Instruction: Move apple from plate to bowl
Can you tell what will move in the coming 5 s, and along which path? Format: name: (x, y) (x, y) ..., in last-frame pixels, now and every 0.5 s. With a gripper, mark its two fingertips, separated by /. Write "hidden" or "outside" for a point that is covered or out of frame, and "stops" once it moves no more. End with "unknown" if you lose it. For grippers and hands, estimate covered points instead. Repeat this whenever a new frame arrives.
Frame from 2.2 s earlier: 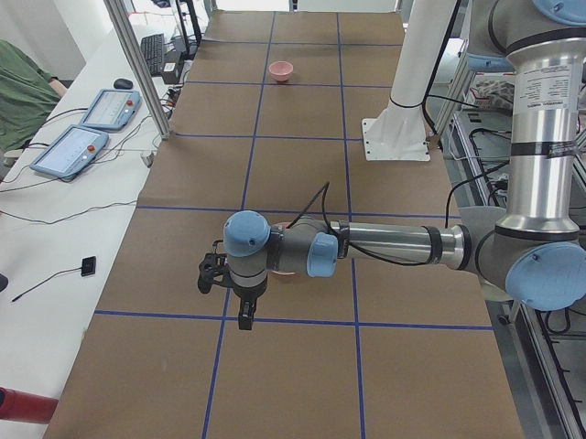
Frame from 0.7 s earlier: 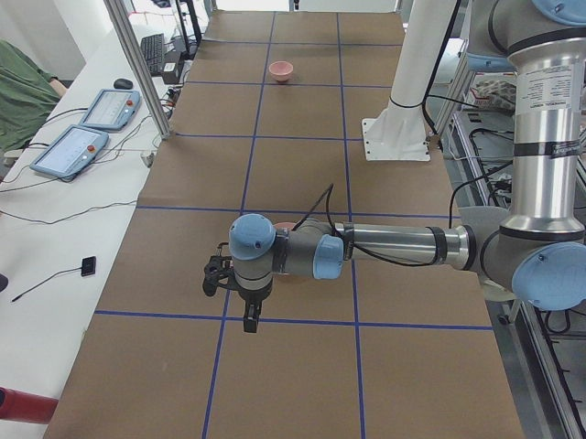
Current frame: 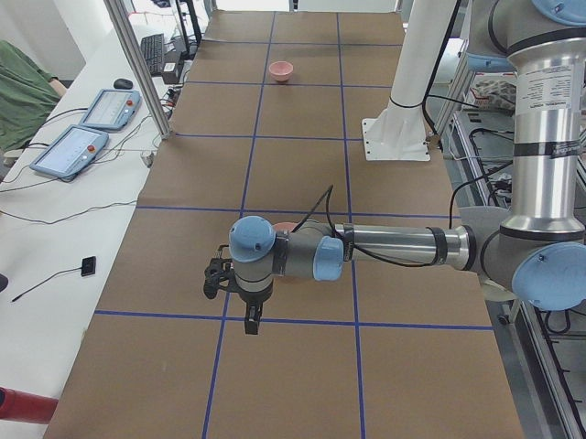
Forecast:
small pink bowl: (280, 70) (280, 70) (280, 70) (280, 70) (280, 70) (280, 70) (279, 70) (274, 68) (268, 66) (265, 66) (263, 68)
robot's left gripper: (254, 327)/(259, 294) (248, 324)/(256, 291) (244, 322)/(253, 290) (245, 323)/(253, 290) (244, 322)/(253, 289) (244, 321)/(253, 288) (245, 317)/(254, 284) (246, 317)/(255, 284) (244, 308)/(254, 277) (245, 271)/(253, 243) (261, 249)/(263, 225)
robot's right gripper: (297, 9)/(298, 1) (294, 10)/(294, 2) (283, 21)/(283, 13) (276, 44)/(275, 36) (275, 60)/(274, 53) (280, 67)/(279, 61) (283, 68)/(283, 65) (278, 61)/(278, 61) (271, 59)/(271, 59) (267, 60)/(267, 60) (265, 60)/(265, 60)

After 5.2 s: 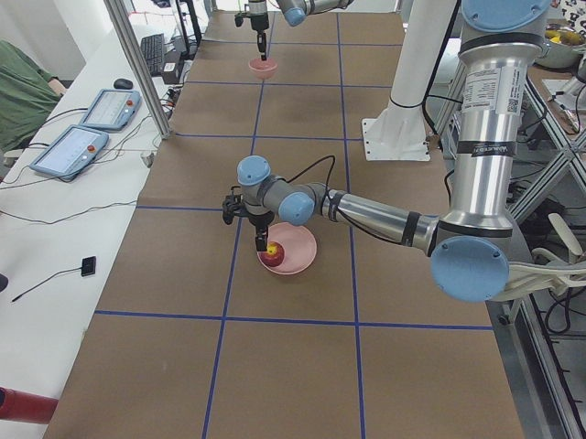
red apple: (272, 254) (272, 254) (272, 254) (272, 254) (272, 252) (272, 231) (271, 210) (271, 189) (268, 179) (268, 176) (269, 169)
small pink bowl: (263, 69) (264, 72) (266, 76) (268, 78) (269, 80) (271, 91) (273, 103) (275, 114) hidden hidden hidden
robot's left gripper: (264, 250)/(266, 226) (267, 256)/(269, 233) (268, 262)/(270, 239) (271, 264)/(274, 241) (272, 264)/(275, 243) (273, 256)/(275, 237) (278, 227)/(280, 208) (272, 198)/(273, 180) (269, 186)/(269, 169) (269, 186)/(270, 169) (271, 180)/(271, 163)
robot's right gripper: (265, 61)/(265, 61) (268, 68)/(268, 67) (269, 70)/(269, 69) (271, 71)/(271, 70) (272, 71)/(272, 71) (277, 76)/(277, 76) (284, 90)/(284, 90) (275, 106)/(275, 106) (269, 113)/(269, 113) (268, 116)/(268, 116) (269, 121)/(269, 119)

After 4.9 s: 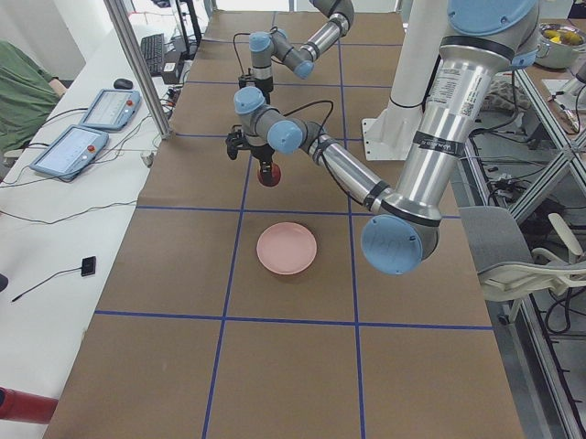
red apple: (269, 175) (270, 147) (271, 121) (261, 117) (260, 119) (265, 125) (266, 126) (266, 127) hidden hidden (266, 127)
robot's left gripper: (270, 183)/(270, 166) (273, 160)/(272, 144) (273, 129)/(271, 114) (258, 118)/(257, 104) (266, 128)/(265, 114) (268, 131)/(267, 118) (268, 133)/(267, 119) (264, 130)/(263, 113) (246, 145)/(249, 127) (221, 196)/(229, 174) (211, 261)/(224, 234)
robot's right gripper: (269, 119)/(269, 118) (264, 119)/(265, 113) (252, 100)/(256, 92) (253, 80)/(257, 73) (253, 76)/(257, 69) (253, 75)/(257, 68) (253, 76)/(257, 69) (251, 70)/(255, 62) (251, 47)/(251, 38) (261, 26)/(260, 17) (268, 20)/(268, 11)

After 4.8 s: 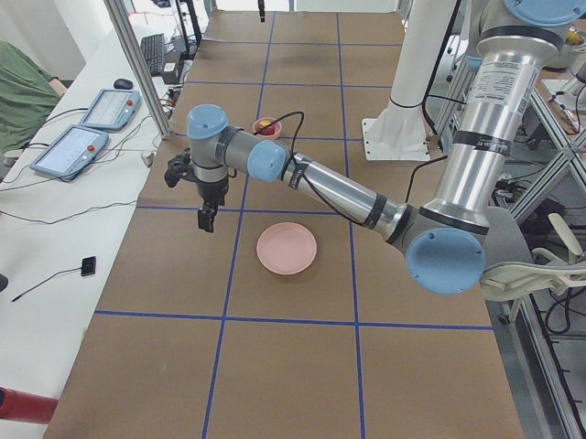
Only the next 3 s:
robot's left gripper: (210, 230)/(221, 206) (226, 296)/(237, 267) (251, 341)/(259, 308) (253, 324)/(258, 291) stops
robot's right gripper: (264, 23)/(264, 13) (274, 18)/(274, 9) (286, 13)/(287, 6) (290, 11)/(292, 3) stops

